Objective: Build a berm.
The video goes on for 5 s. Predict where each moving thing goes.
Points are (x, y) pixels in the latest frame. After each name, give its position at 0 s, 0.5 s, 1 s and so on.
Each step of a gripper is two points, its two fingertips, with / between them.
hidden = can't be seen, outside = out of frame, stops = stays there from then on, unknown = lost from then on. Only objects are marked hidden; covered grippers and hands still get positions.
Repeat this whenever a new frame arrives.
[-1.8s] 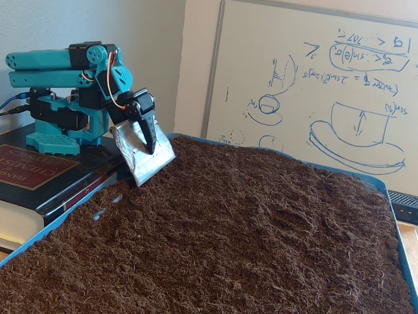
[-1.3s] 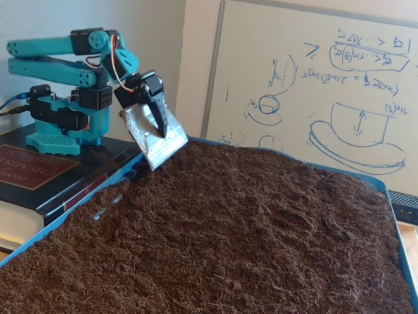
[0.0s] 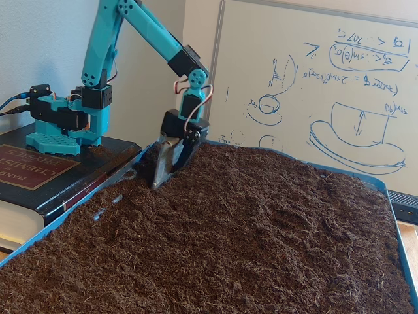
silver metal scoop: (168, 161) (195, 166) (242, 152) (217, 116) (165, 155) (184, 166) (222, 158) (216, 133) (159, 134) (123, 153) (120, 171)
black robot gripper: (172, 172)/(167, 170) (199, 175)/(193, 173) (246, 161)/(240, 161) (222, 124)/(216, 124) (170, 162)/(164, 162) (189, 178)/(182, 177) (232, 170)/(225, 170) (224, 139)/(218, 140) (164, 141)/(159, 141) (130, 163)/(124, 161) (128, 181)/(121, 179)

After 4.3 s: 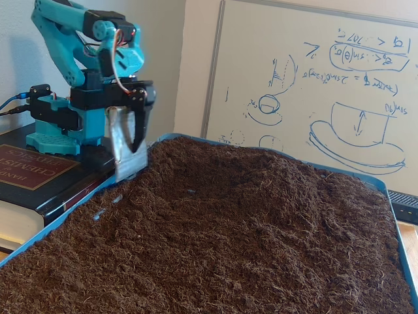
silver metal scoop: (128, 143) (116, 169) (125, 172) (135, 170) (150, 180) (164, 190) (189, 187) (212, 166) (223, 150) (187, 157) (175, 166)
black robot gripper: (134, 152)/(129, 151) (123, 178)/(118, 176) (133, 182)/(127, 180) (142, 178)/(136, 177) (158, 190)/(151, 189) (173, 202)/(165, 201) (203, 193)/(194, 195) (224, 172)/(216, 174) (233, 156)/(226, 158) (196, 163)/(189, 165) (184, 173)/(177, 174)

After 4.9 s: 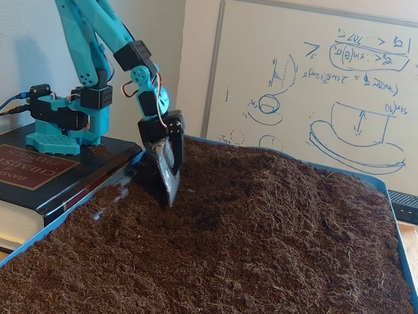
silver metal scoop: (167, 168) (209, 155) (229, 142) (194, 138) (178, 157) (205, 160) (230, 149) (247, 134) (206, 131) (141, 156) (131, 167)
black robot gripper: (175, 175)/(168, 176) (219, 163)/(212, 165) (239, 148)/(232, 150) (202, 142)/(196, 144) (186, 162)/(179, 163) (218, 162)/(210, 165) (244, 150)/(236, 154) (257, 135)/(251, 139) (216, 133)/(210, 136) (151, 166)/(144, 167) (138, 179)/(132, 178)

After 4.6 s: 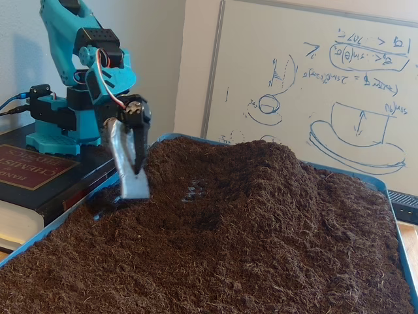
silver metal scoop: (128, 162) (131, 169) (135, 176) (145, 186) (156, 195) (178, 202) (202, 193) (224, 173) (208, 170) (166, 179) (133, 187)
black robot gripper: (137, 174)/(130, 174) (139, 180)/(132, 179) (140, 185)/(134, 184) (152, 194)/(145, 192) (163, 201)/(156, 200) (189, 208)/(180, 207) (213, 199)/(204, 199) (234, 181)/(226, 181) (216, 178)/(209, 178) (173, 186)/(167, 185) (139, 196)/(133, 194)

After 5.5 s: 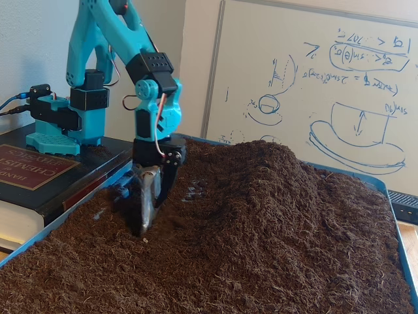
silver metal scoop: (150, 198) (179, 198) (148, 182) (132, 186) (138, 194) (159, 201) (180, 203) (198, 201) (215, 200) (225, 181) (193, 144)
black robot gripper: (157, 207)/(150, 205) (188, 205)/(180, 205) (154, 188)/(148, 186) (138, 194)/(132, 192) (145, 202)/(138, 200) (168, 209)/(160, 207) (191, 211)/(182, 210) (211, 210)/(201, 210) (229, 208)/(218, 209) (241, 188)/(231, 190) (199, 152)/(193, 152)

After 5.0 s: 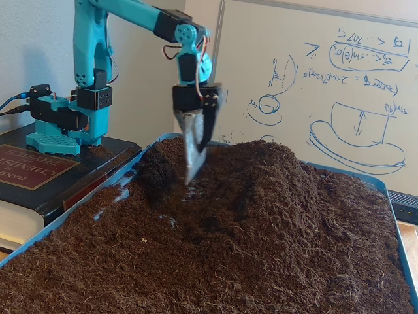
silver metal scoop: (193, 144) (180, 153) (175, 151) (184, 154) (192, 160) (202, 163) (210, 166) (216, 166) (223, 167) (253, 150) (236, 141)
black robot gripper: (199, 152)/(193, 152) (187, 161)/(180, 160) (181, 158)/(175, 157) (190, 158)/(184, 159) (200, 163)/(193, 164) (210, 167)/(203, 168) (219, 169)/(212, 171) (226, 170)/(219, 172) (233, 171)/(226, 173) (263, 156)/(256, 159) (244, 143)/(238, 146)

